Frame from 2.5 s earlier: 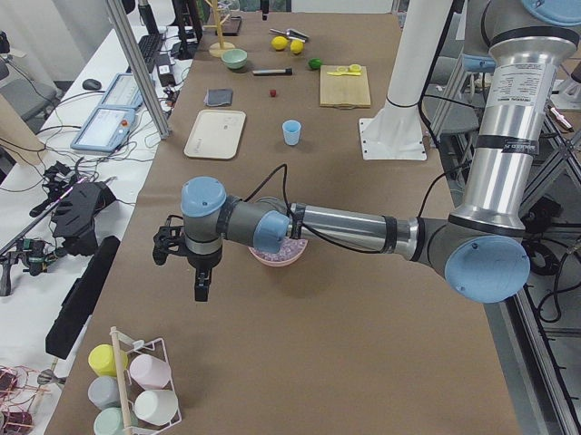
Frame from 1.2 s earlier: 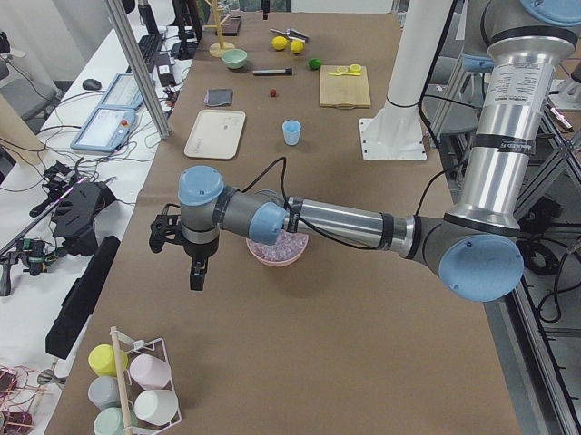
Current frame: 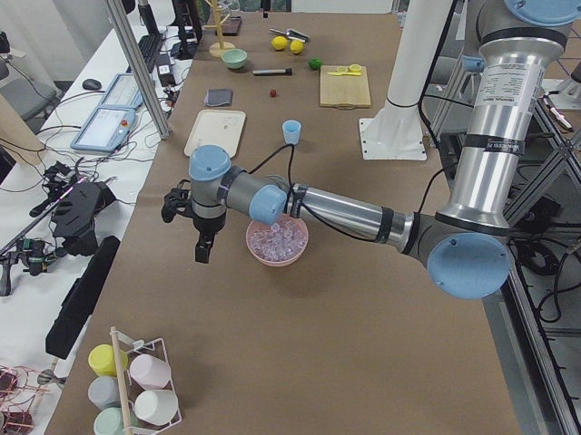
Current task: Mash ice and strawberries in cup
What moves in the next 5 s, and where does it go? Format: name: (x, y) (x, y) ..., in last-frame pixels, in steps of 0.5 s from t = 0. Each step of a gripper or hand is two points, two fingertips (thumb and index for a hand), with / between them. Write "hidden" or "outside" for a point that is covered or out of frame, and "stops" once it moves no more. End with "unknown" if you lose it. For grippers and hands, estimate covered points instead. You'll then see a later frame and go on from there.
clear ice cube: (273, 228) (273, 228) (273, 228) (273, 228) (273, 228) (273, 228) (273, 228) (273, 228) (271, 226) (266, 222) (262, 219)
robot's left gripper: (203, 262)/(212, 235) (223, 262)/(233, 236) (227, 244)/(244, 222) (230, 229)/(253, 214) (238, 223)/(263, 213) (254, 224)/(278, 215) (260, 231)/(282, 223) (261, 236)/(283, 227) (270, 233)/(283, 227) (267, 231)/(274, 227) (253, 217)/(260, 213)

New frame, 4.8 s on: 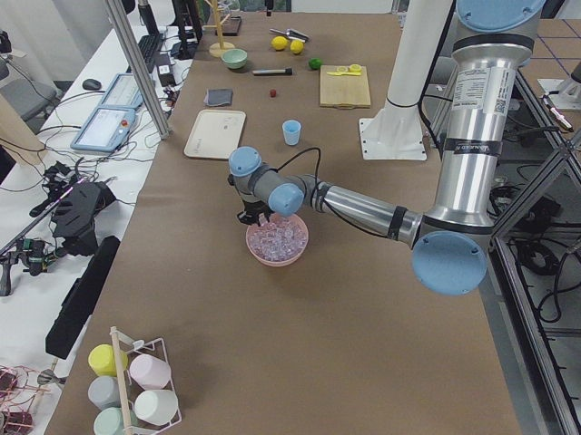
robot's left gripper: (259, 226)/(266, 222) (241, 190)/(248, 186) (253, 153)/(259, 149) (268, 137)/(274, 133) (276, 121)/(281, 117) (275, 124)/(280, 120) (281, 124)/(286, 120) (287, 127)/(292, 123) (290, 124)/(295, 119) (277, 123)/(292, 111) (260, 132)/(276, 118)

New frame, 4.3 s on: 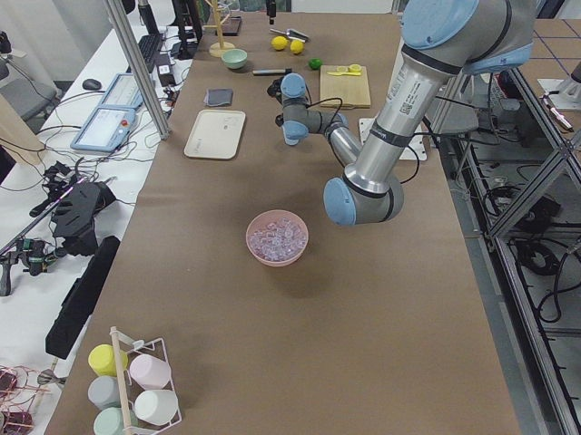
hand on the left: outside outside outside outside outside outside outside (36, 62)/(33, 69) (76, 41)/(74, 46) (93, 30)/(91, 34) (101, 18)/(97, 23)
robot's left gripper: (283, 125)/(298, 113) (268, 126)/(284, 112) (247, 145)/(265, 132) (230, 180)/(251, 167) (235, 212)/(257, 199) (243, 227)/(266, 214) (252, 229)/(273, 218) (258, 232)/(279, 221) (260, 235)/(280, 224) (260, 238)/(280, 228) (268, 238)/(280, 231)

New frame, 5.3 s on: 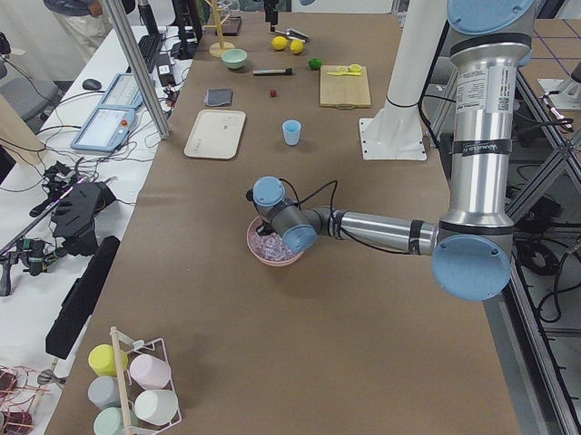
hand on the left: (102, 12)/(97, 16) (89, 15)/(85, 20) (73, 22)/(70, 27) (51, 35)/(49, 41) (54, 42)/(52, 48) (69, 47)/(66, 52) (77, 51)/(74, 56) (83, 55)/(80, 60) (80, 58)/(76, 63) (74, 61)/(71, 66) (69, 63)/(65, 69)
hand on the right: outside outside outside (83, 15)/(88, 23) (92, 21)/(96, 28) (106, 30)/(109, 36) outside outside outside outside (107, 29)/(110, 34)
robot's left gripper: (275, 233)/(277, 233) (274, 231)/(274, 231) (264, 240)/(277, 233) (257, 245)/(279, 232) (259, 243)/(281, 231) (267, 240)/(281, 232) (268, 236)/(276, 232) (265, 227)/(273, 222) (251, 197)/(259, 191) (249, 163)/(256, 157) (261, 140)/(267, 134)

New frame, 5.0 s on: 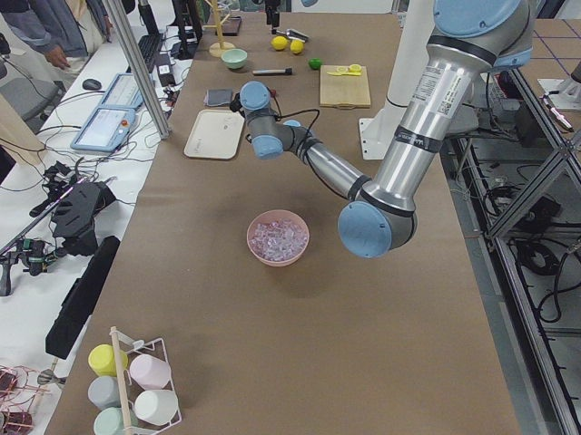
hand on the left: (69, 63)/(65, 69) (70, 62)/(66, 68) (70, 61)/(67, 67) (71, 61)/(67, 66) (71, 61)/(67, 66) (72, 61)/(68, 67) (76, 64)/(73, 70) (80, 67)/(77, 73) (79, 72)/(77, 78) (77, 78)/(76, 84) (78, 76)/(79, 85)
hand on the right: (107, 29)/(110, 34) (107, 29)/(110, 34) (107, 29)/(110, 34) (107, 29)/(110, 34) (107, 29)/(110, 34) (107, 29)/(110, 35) (106, 31)/(112, 35) (105, 32)/(114, 35) (100, 35)/(110, 38) (94, 37)/(104, 41) (91, 37)/(102, 41)
robot's left gripper: (260, 141)/(266, 135) (272, 127)/(278, 121) (282, 120)/(287, 115) (288, 122)/(293, 117) (289, 124)/(294, 119) (281, 126)/(294, 113) (263, 135)/(279, 122) (248, 155)/(267, 143) (236, 182)/(258, 171) (242, 216)/(266, 205) (249, 228)/(272, 217)

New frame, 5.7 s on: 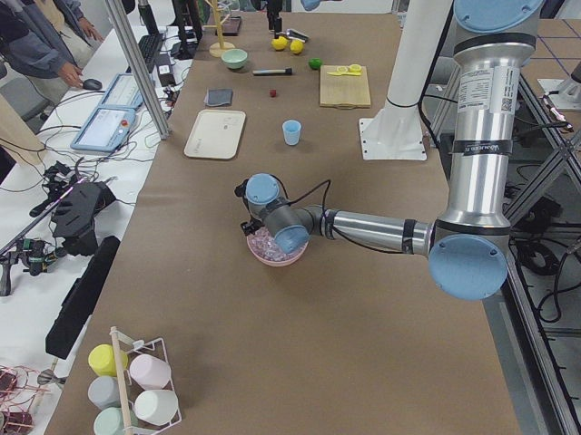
hand on the left: (82, 73)/(83, 85) (86, 74)/(88, 85) (91, 76)/(94, 86) stops
robot's left gripper: (253, 236)/(273, 225) (254, 240)/(275, 229) (256, 240)/(277, 231) (266, 235)/(274, 231) (268, 230)/(268, 230) (260, 239)/(268, 234) (253, 246)/(276, 233) (255, 245)/(277, 234) (257, 245)/(276, 236) (259, 247)/(278, 238) (266, 246)/(274, 242)

